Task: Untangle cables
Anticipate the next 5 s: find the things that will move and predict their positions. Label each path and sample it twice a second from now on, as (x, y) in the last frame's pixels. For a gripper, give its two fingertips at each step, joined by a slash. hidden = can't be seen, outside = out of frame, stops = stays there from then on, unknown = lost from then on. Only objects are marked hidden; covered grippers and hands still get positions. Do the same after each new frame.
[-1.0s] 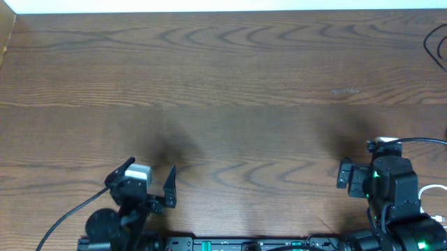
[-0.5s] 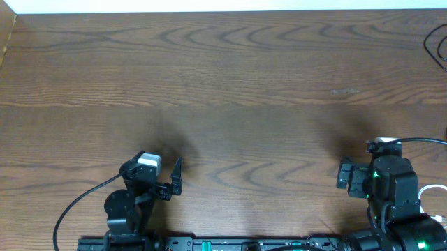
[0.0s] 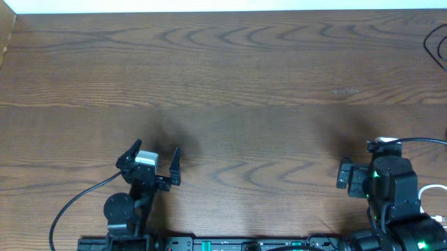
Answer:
robot's left gripper: (141, 141)/(178, 150) (139, 139)/(175, 146) (131, 140)/(169, 144) (123, 143)/(161, 142) stops
robot's right gripper: (343, 159)/(385, 163) (343, 159)/(385, 163) (343, 159)/(385, 163) (343, 159)/(385, 163) (343, 159)/(385, 163) (343, 159)/(385, 163) (347, 132)/(389, 138) (343, 137)/(381, 142) (344, 138)/(383, 140) (338, 141)/(376, 142) (337, 141)/(376, 142)

